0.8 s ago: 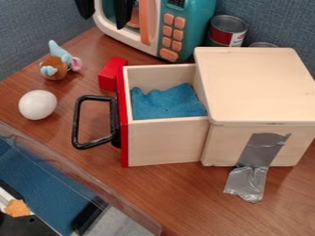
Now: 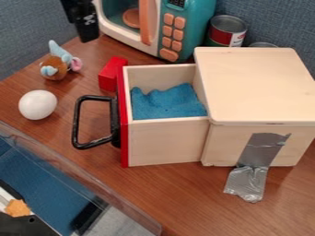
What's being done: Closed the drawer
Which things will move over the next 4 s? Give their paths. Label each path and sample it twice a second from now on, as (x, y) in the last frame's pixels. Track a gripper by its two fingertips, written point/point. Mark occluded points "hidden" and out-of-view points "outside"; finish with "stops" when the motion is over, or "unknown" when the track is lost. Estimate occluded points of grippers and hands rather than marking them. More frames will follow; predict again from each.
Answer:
red-fronted wooden drawer: (154, 116) (154, 116) (154, 116) (154, 116) (155, 116) (164, 116) (193, 114) (223, 113) (234, 112)
black robot gripper: (73, 21)/(90, 40) (58, 57)/(71, 73) (43, 94)/(52, 105) (49, 110)/(55, 121) (56, 123)/(61, 133) (68, 133)/(72, 143) (99, 126)/(102, 135) (132, 123)/(133, 132) (144, 124)/(145, 133)

